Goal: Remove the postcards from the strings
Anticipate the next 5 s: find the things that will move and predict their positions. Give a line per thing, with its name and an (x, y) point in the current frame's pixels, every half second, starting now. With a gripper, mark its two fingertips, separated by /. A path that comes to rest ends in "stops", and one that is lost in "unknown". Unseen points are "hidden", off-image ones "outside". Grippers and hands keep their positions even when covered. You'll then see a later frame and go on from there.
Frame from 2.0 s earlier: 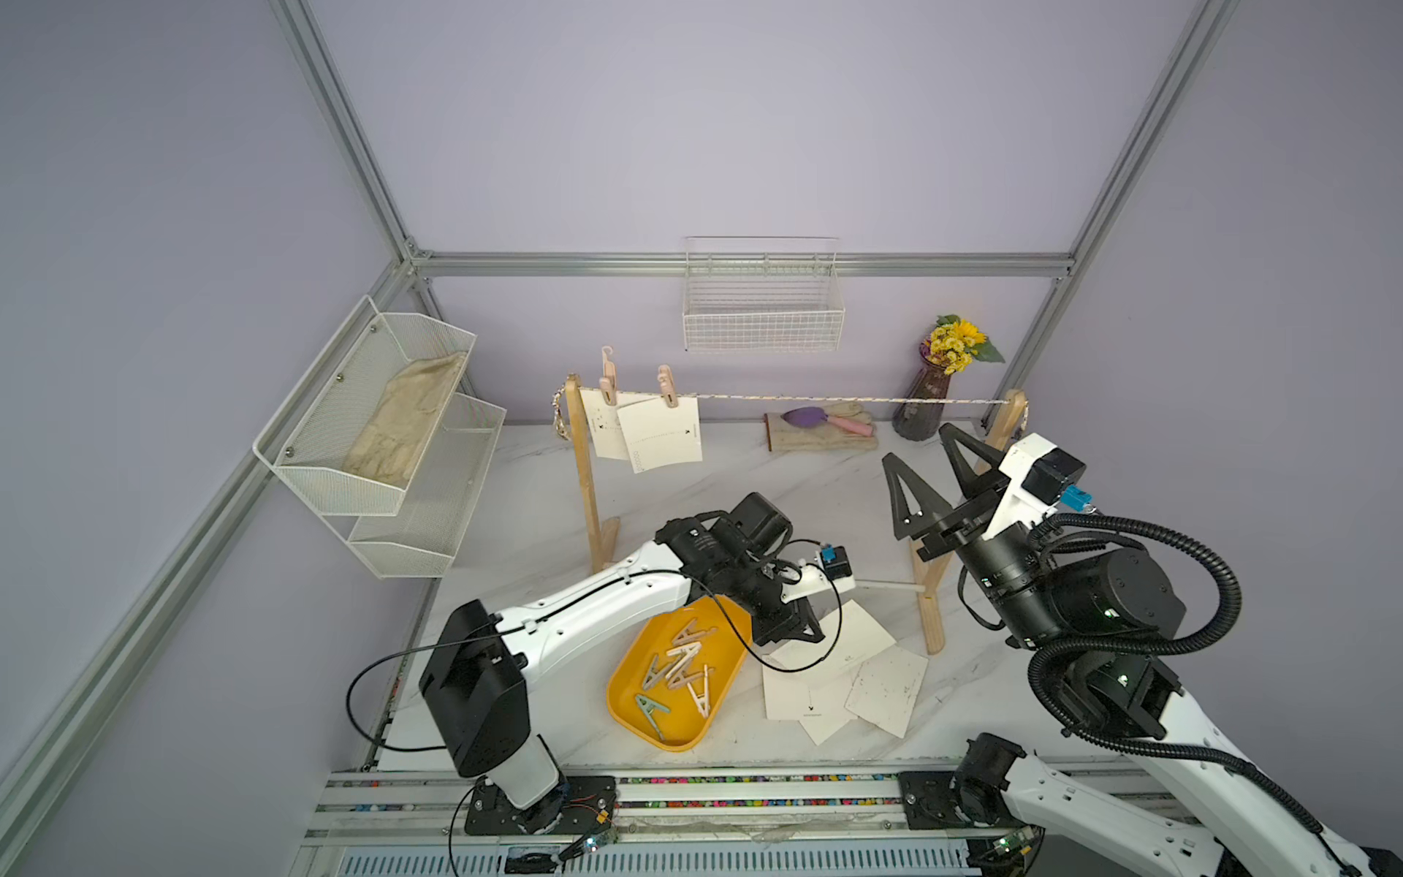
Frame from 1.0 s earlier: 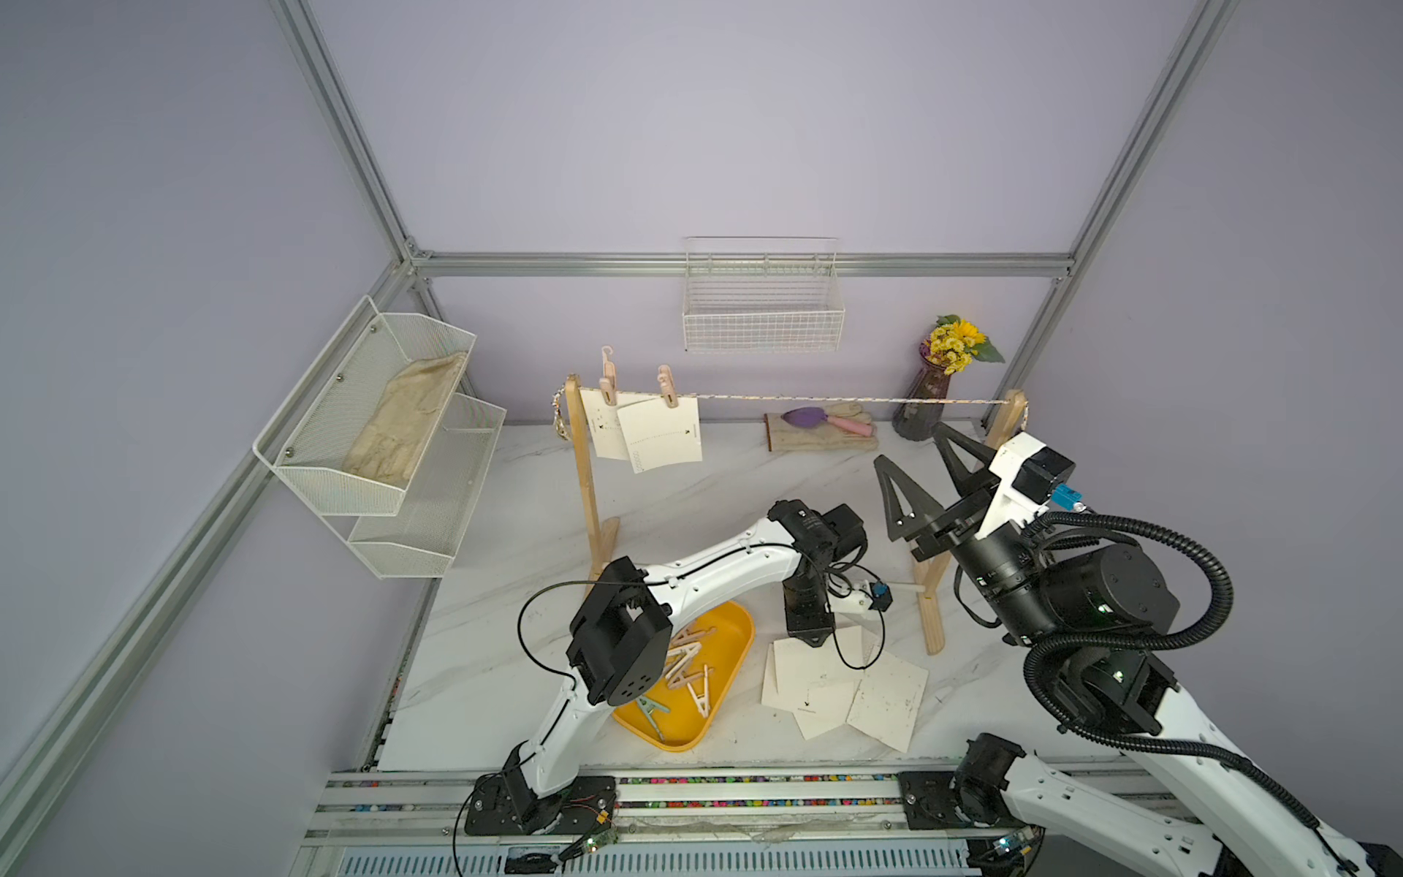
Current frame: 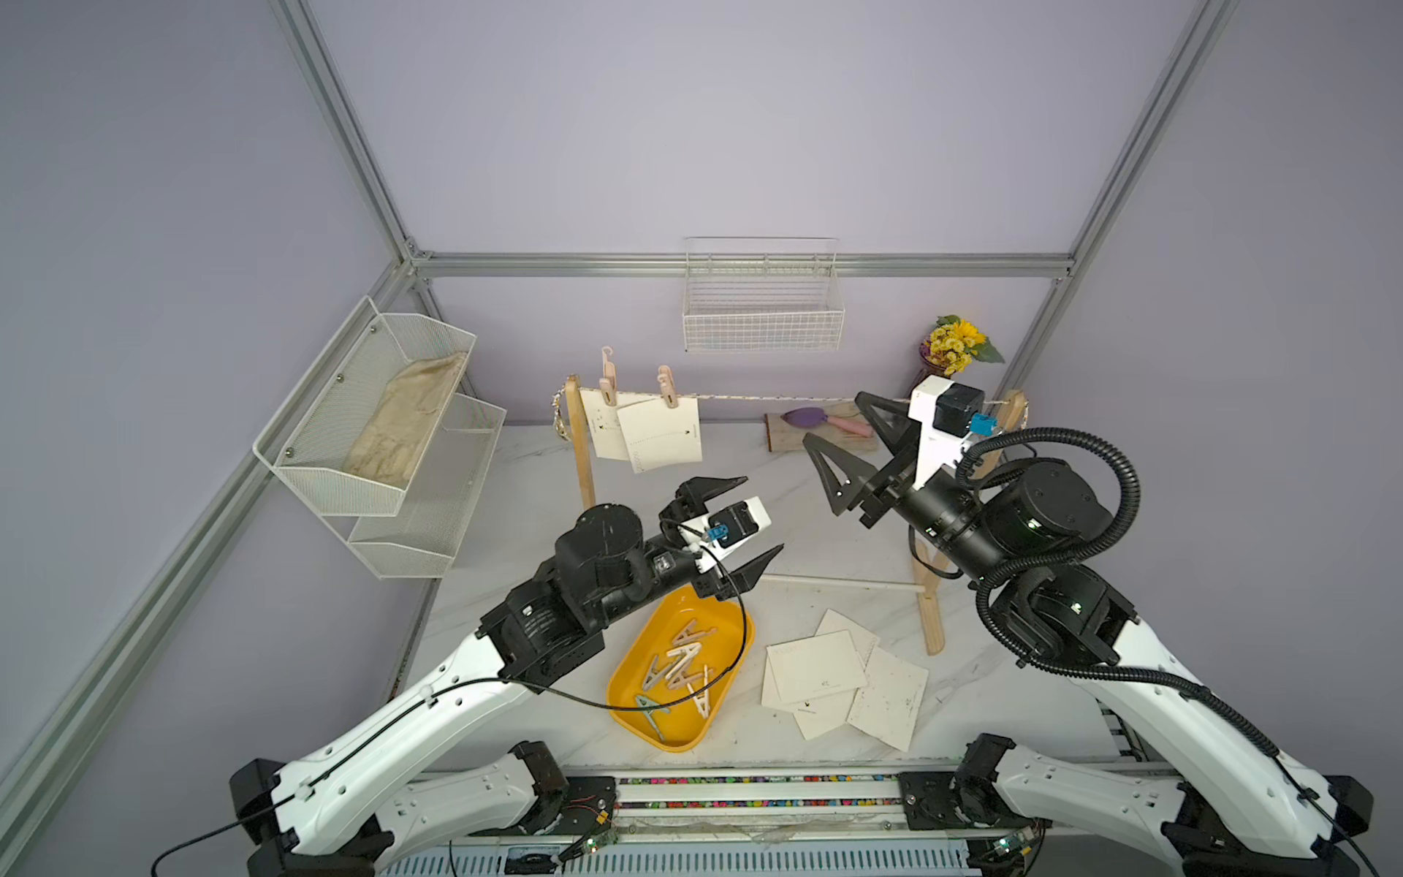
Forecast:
cream postcard: (662, 432) (662, 432) (662, 432) (667, 441) (669, 446) (669, 447) (669, 447) (669, 447) (680, 454) (722, 503) (799, 582)
pink clothespin: (666, 386) (666, 386) (666, 386) (666, 386) (666, 384) (666, 384) (658, 390) (660, 388) (655, 374) (674, 343) (797, 374)
robot's left gripper: (745, 480)/(779, 543) (627, 451)/(683, 489) (622, 443)/(665, 468) (637, 445)/(656, 460) (646, 457)/(647, 458) (646, 455)/(647, 456) (647, 455)/(647, 456) (647, 456)/(648, 457) (650, 457)/(651, 457) (697, 503)/(698, 504) (768, 571)/(768, 572)
robot's right gripper: (808, 435)/(857, 397) (716, 415)/(754, 369) (692, 407)/(723, 363) (698, 395)/(719, 355) (672, 398)/(688, 363) (666, 400)/(671, 370) (651, 408)/(651, 383) (645, 407)/(646, 383) (643, 393)/(643, 379) (645, 364)/(648, 349) (795, 385)/(806, 357)

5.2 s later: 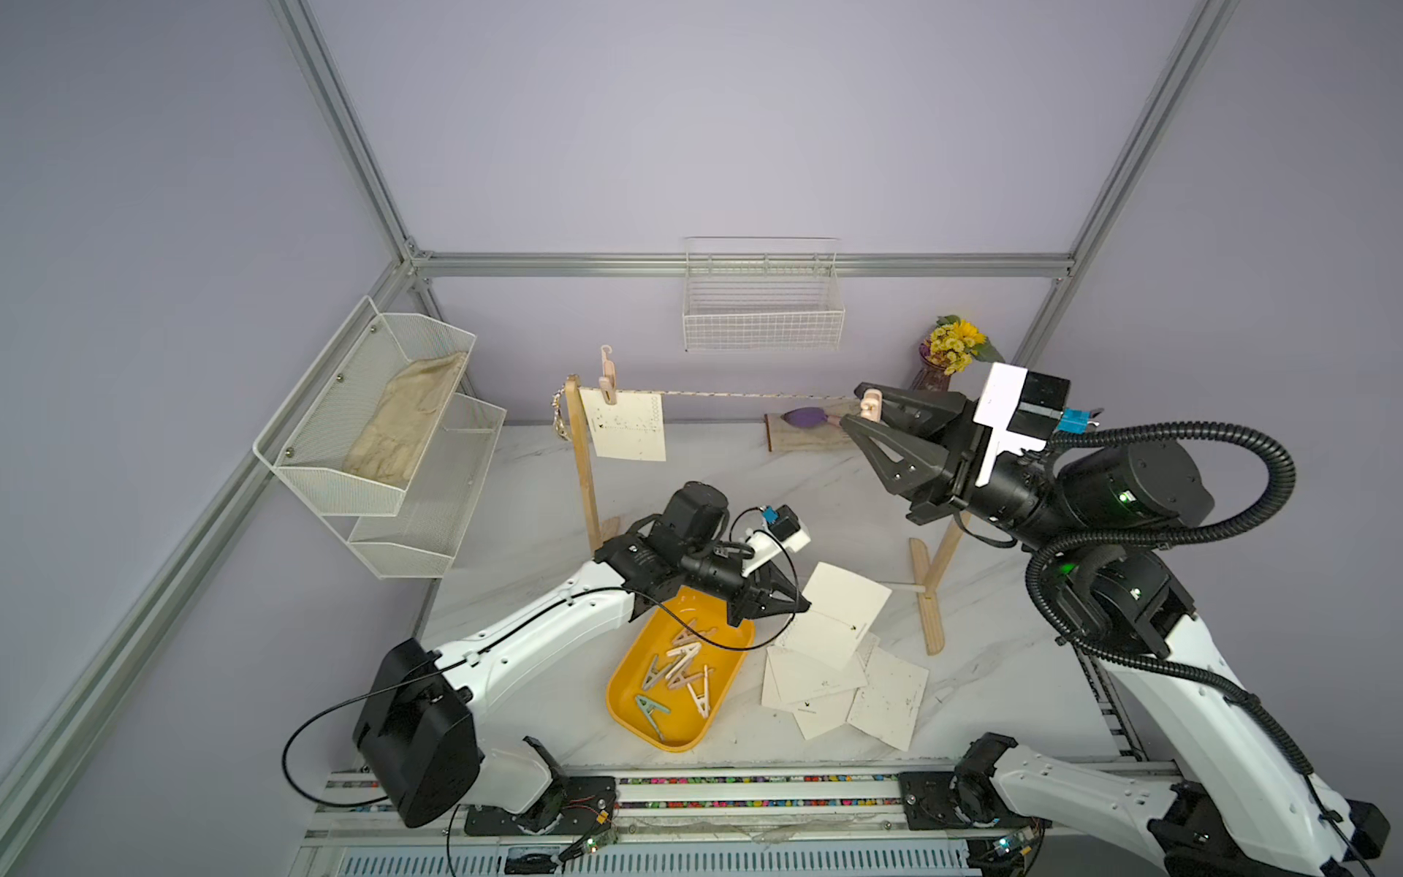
cream postcard: (833, 614) (829, 655) (826, 680) stops
pink clothespin: (870, 406) (873, 417) (856, 432) (790, 464) (691, 597) (652, 681) (653, 695) stops
robot's left gripper: (806, 604)/(806, 605) (819, 647)/(820, 648) (800, 633)/(811, 641) (663, 520)/(703, 574) (531, 478)/(612, 503) (572, 444)/(639, 478) (611, 481)/(653, 494) (607, 473)/(648, 480) (623, 475)/(677, 488) (614, 452)/(675, 461) (602, 453)/(663, 457)
robot's right gripper: (840, 414)/(853, 387) (849, 431)/(864, 404) (842, 433)/(856, 407) (775, 478)/(782, 452) (668, 593)/(672, 568) (670, 573)/(684, 534) (668, 380)/(694, 337) (623, 394)/(642, 354) (623, 394)/(641, 350) (622, 399)/(637, 353) (618, 404)/(632, 357)

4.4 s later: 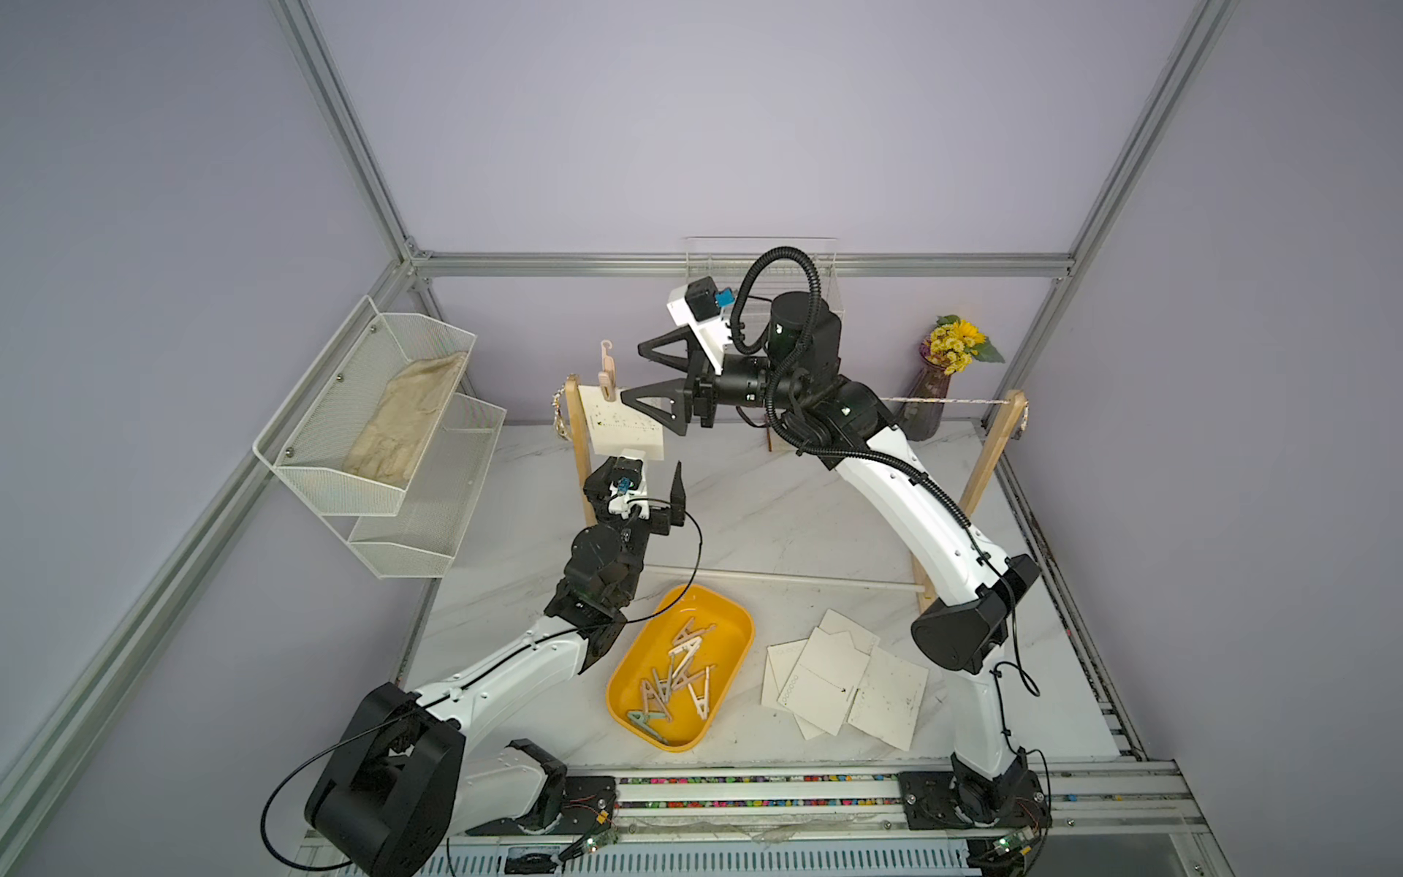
cream postcard with red writing: (623, 423) (619, 424) (616, 425) (616, 425) (615, 425) (612, 426) (611, 445) (616, 472) (622, 499) (629, 526) (629, 526)
pink clothespin: (607, 371) (606, 373) (605, 375) (605, 375) (603, 375) (600, 375) (597, 375) (598, 383) (602, 396) (605, 410) (605, 410)
robot's left gripper: (618, 454)/(678, 465) (605, 454)/(666, 458) (591, 455)/(653, 455) (591, 455)/(653, 454) (590, 454)/(652, 454) (585, 453)/(649, 452) (584, 453)/(648, 451) (583, 452)/(647, 451) (584, 452)/(649, 451) (595, 451)/(663, 467) (534, 496)/(613, 522)
robot's right gripper: (622, 397)/(638, 351) (618, 403)/(633, 357) (615, 408)/(628, 360) (599, 422)/(610, 372) (589, 409)/(603, 367) (583, 395)/(593, 367) (583, 389)/(591, 368) (581, 397)/(591, 371) (579, 419)/(596, 377) (647, 414)/(665, 353) (658, 489)/(673, 447)

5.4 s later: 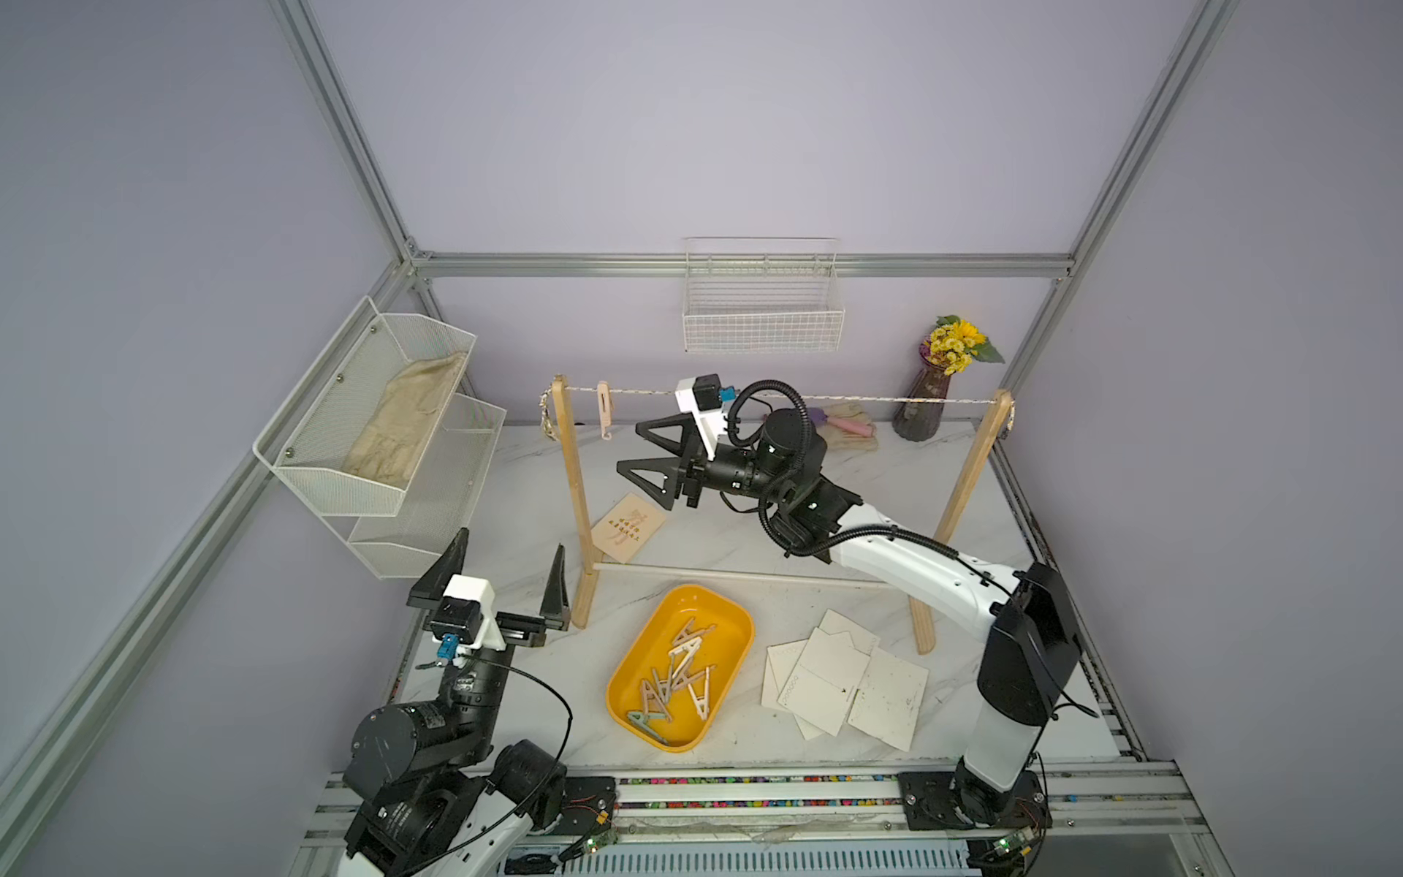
cream postcard with red writing: (629, 526) (629, 526) (629, 526) (629, 526) (629, 526) (629, 526) (629, 526) (629, 526) hidden (641, 526) (678, 527)
pink clothespin: (605, 410) (605, 406) (605, 399) (603, 399) (606, 427) (637, 506) (686, 647) (701, 664) stops
robot's left gripper: (476, 525)/(565, 542) (518, 522)/(597, 543) (523, 521)/(601, 543) (524, 520)/(602, 542) (527, 521)/(604, 543) (523, 519)/(601, 539) (550, 507)/(622, 529) (625, 502)/(682, 533) (657, 494)/(710, 509) (639, 503)/(687, 495) (638, 524)/(680, 503)
robot's right gripper: (619, 464)/(637, 428) (593, 441)/(619, 403) (584, 422)/(611, 385) (589, 417)/(599, 401) (593, 431)/(599, 422) (638, 521)/(643, 508) (673, 612)/(692, 575) (710, 549)/(742, 525) (731, 542)/(769, 523) (739, 542)/(778, 521) (747, 541)/(787, 520)

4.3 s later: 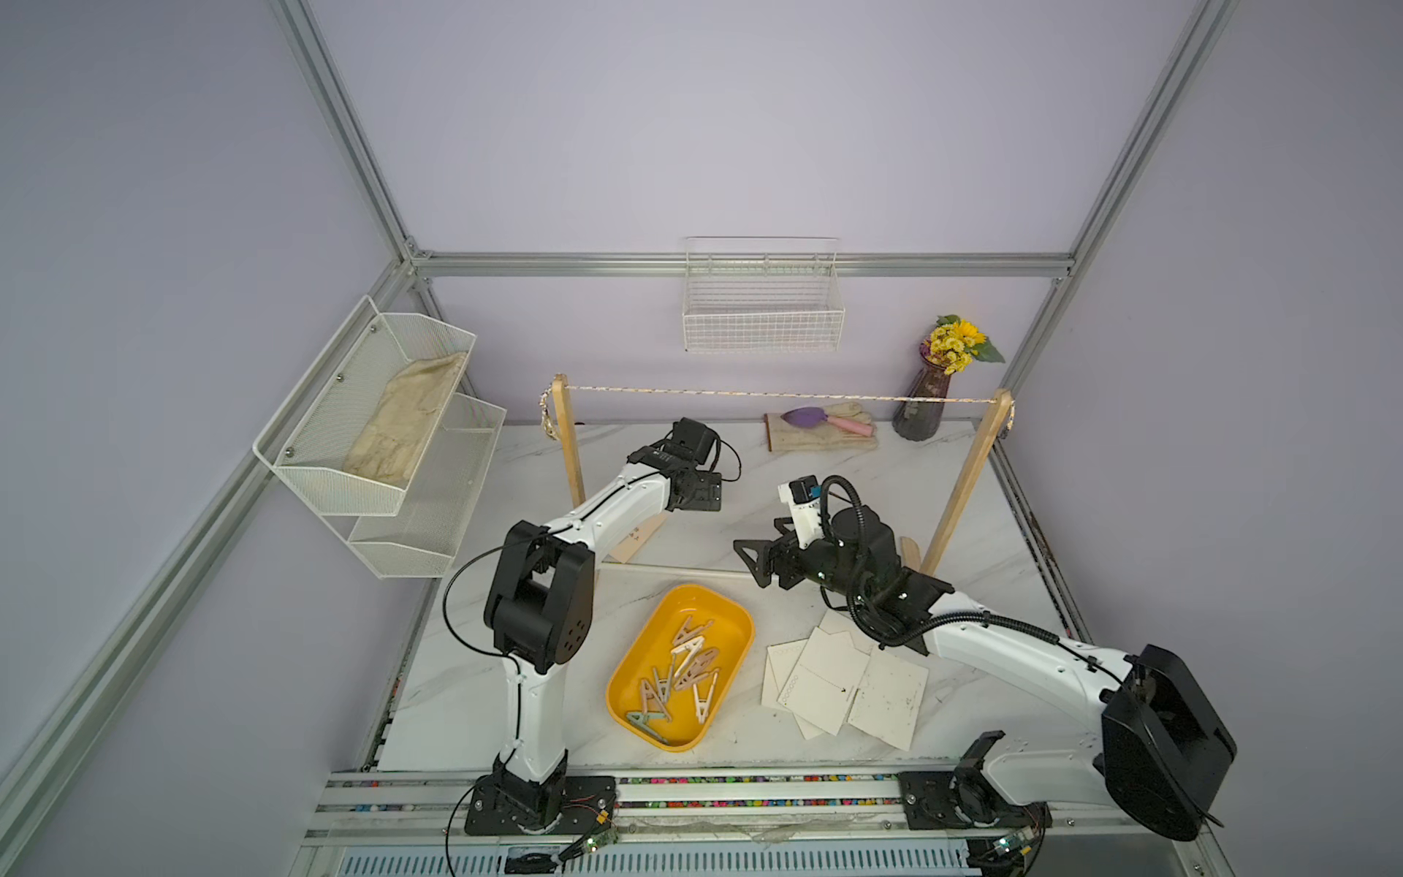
cream postcard with red writing: (629, 526) (666, 527) (702, 528) (739, 528) (741, 527) (740, 526) (737, 526) (733, 526) (730, 526) (732, 527) (741, 531)
robot's left gripper: (656, 493)/(706, 495) (632, 522)/(675, 502) (666, 525)/(708, 504) (743, 521)/(785, 499) (730, 482)/(779, 478) (699, 505)/(735, 493) (714, 495)/(744, 480) (724, 495)/(750, 479) stops
robot's right gripper: (737, 543)/(775, 523) (745, 545)/(784, 524) (754, 535)/(795, 514) (773, 535)/(817, 518) (779, 527)/(821, 522) (770, 537)/(804, 550) (761, 518)/(786, 544) (748, 508)/(769, 536) (742, 501)/(759, 526) (743, 504)/(761, 530) (753, 513)/(778, 545)

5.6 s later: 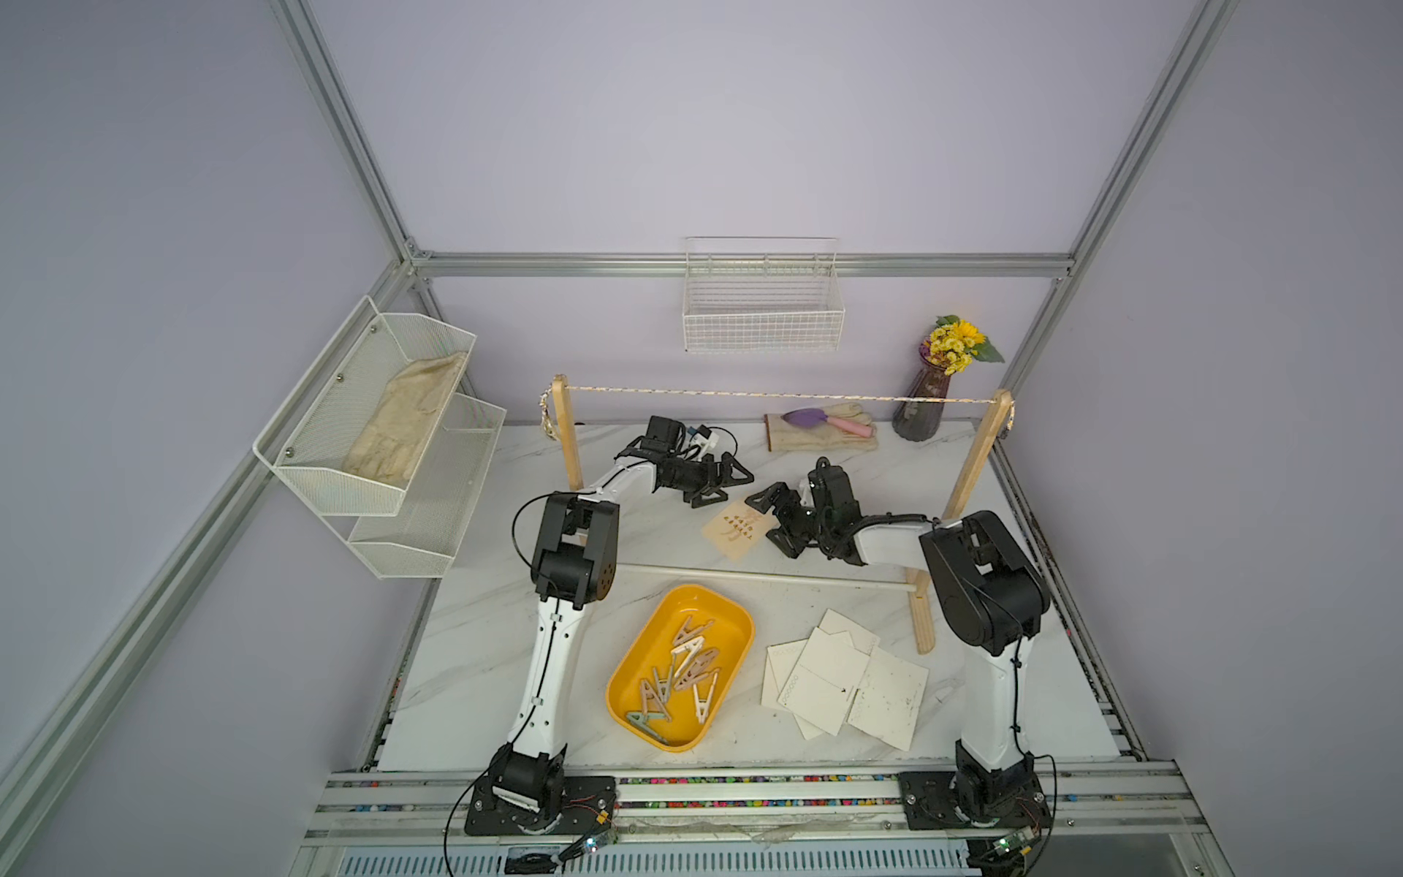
cream postcard with red writing: (737, 526) (734, 520) (734, 520) (736, 520) (738, 516) (740, 515) (743, 515) (754, 506) (802, 579) (804, 649) (804, 677)
robot's left gripper: (729, 496)/(754, 479) (729, 493)/(755, 477) (731, 494)/(756, 478) (732, 495)/(757, 479) (734, 497)/(759, 481) (735, 497)/(759, 482) (733, 498)/(759, 482) (729, 470)/(756, 459) (733, 480)/(758, 490) (736, 504)/(764, 559) (636, 492)/(693, 539)
robot's right gripper: (749, 501)/(769, 534) (747, 496)/(763, 525) (752, 503)/(765, 527) (754, 504)/(766, 524) (755, 498)/(764, 512) (754, 506)/(760, 514) (758, 514)/(758, 515) (773, 506)/(773, 507) (821, 576)/(822, 577) (828, 665)/(831, 667) (843, 611)/(876, 622)

